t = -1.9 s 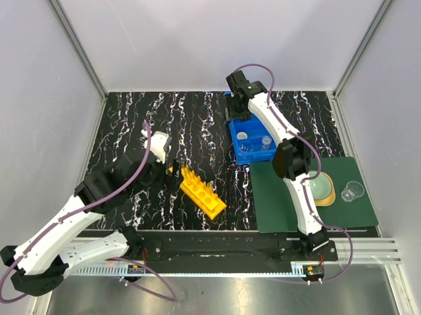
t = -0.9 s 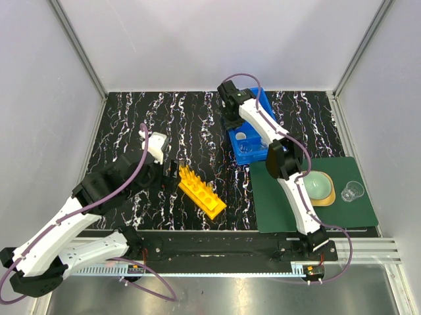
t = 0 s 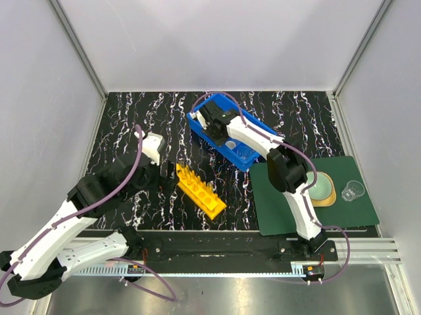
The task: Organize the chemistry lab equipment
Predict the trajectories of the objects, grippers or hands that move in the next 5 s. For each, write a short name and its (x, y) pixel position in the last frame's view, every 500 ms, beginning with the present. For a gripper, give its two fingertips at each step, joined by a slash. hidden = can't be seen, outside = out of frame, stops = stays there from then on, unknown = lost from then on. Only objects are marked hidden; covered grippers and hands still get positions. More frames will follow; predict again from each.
blue plastic bin: (232, 132) (223, 138) (210, 139) (202, 139) stops
small white cup: (230, 145) (230, 152) (220, 152) (214, 151) stops
clear glass flask: (246, 152) (247, 155) (237, 149) (232, 144) stops
robot's left gripper: (155, 171)/(179, 179) (154, 171)/(178, 179) (153, 171)/(177, 179) (152, 172)/(176, 181) (151, 173)/(175, 181) (147, 165)/(173, 173) (135, 157)/(160, 170) (125, 166)/(144, 183) (122, 191)/(137, 210) (124, 188)/(134, 209) (125, 179)/(134, 199)
robot's right gripper: (220, 144)/(221, 143) (219, 155)/(220, 153) (213, 155)/(214, 154) (205, 156)/(205, 155) (205, 159)/(206, 152) (203, 144)/(207, 130) (226, 120)/(247, 101) (235, 133)/(258, 115) (232, 143)/(253, 125) (232, 149)/(252, 130) (232, 151)/(251, 132)

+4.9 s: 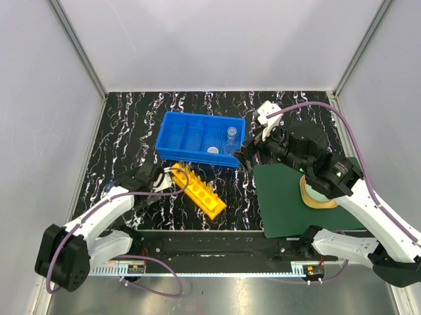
clear safety glasses with blue frame: (118, 189) (118, 189) (118, 189) (118, 189) (118, 189) (119, 189) hidden hidden hidden hidden (142, 150)
robot's left gripper: (125, 180)/(134, 200) (126, 177)/(133, 196) (129, 179)/(135, 196) (133, 181)/(137, 193) (132, 177)/(139, 197) (133, 176)/(140, 196) (133, 174)/(140, 192) (136, 182)/(140, 192) (137, 176)/(142, 185) (141, 148)/(149, 156) (149, 133)/(158, 140)
robot's right gripper: (232, 151)/(252, 131) (231, 154)/(250, 135) (230, 155)/(249, 135) (231, 155)/(249, 135) (230, 154)/(249, 135) (232, 156)/(250, 137) (236, 159)/(254, 139) (236, 160)/(253, 139) (235, 160)/(253, 139) (234, 160)/(251, 140) (232, 160)/(249, 141)

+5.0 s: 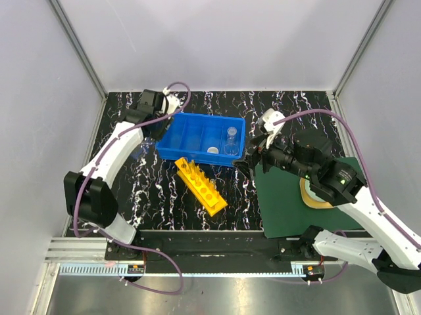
clear safety glasses with blue frame: (142, 148) (156, 136) (165, 129) (170, 131) (171, 133) (169, 134) (167, 136) stops
robot's left gripper: (149, 129)/(159, 135) (158, 111)/(169, 114) (168, 110)/(178, 112) (171, 115)/(181, 116) (170, 121)/(180, 122) (172, 127)/(181, 128) (170, 128)/(180, 129) (163, 125)/(183, 126) (162, 119)/(182, 120) (152, 114)/(174, 115) (128, 126)/(154, 128)
robot's right gripper: (232, 160)/(249, 141) (225, 163)/(241, 145) (224, 168)/(241, 153) (222, 170)/(240, 155) (220, 171)/(238, 156) (221, 173)/(238, 158) (221, 174)/(238, 160) (220, 174)/(237, 160) (220, 173)/(238, 159) (225, 156)/(247, 145) (246, 139)/(273, 134)

